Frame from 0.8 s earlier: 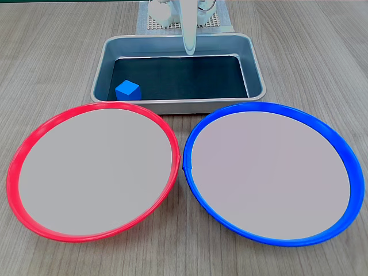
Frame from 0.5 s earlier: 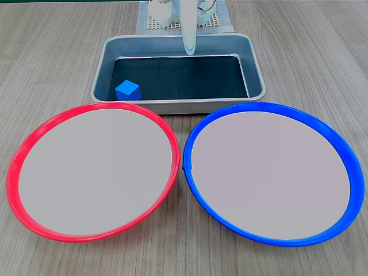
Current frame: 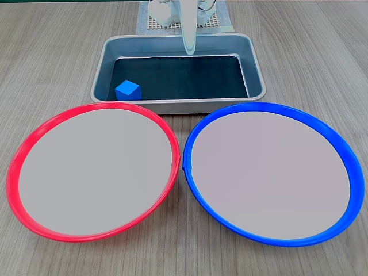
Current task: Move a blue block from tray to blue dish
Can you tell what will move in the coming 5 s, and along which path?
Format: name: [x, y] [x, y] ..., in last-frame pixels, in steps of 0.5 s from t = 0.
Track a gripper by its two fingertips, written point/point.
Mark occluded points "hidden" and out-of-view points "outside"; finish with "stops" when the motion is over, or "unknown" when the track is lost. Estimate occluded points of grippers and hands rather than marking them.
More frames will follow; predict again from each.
blue block: [128, 92] [128, 92] [128, 92] [128, 92] [129, 91] [193, 44] [273, 151] [266, 172] stops
white robot gripper: [190, 51]/[190, 55] [162, 24]/[167, 28] [127, 64]/[145, 57] [106, 100]/[130, 84] [123, 102]/[135, 90] [191, 58]/[192, 49] [284, 167]/[266, 147] [281, 184]/[262, 160] [236, 129]/[226, 116] [192, 73]/[190, 73] [174, 50]/[175, 55]

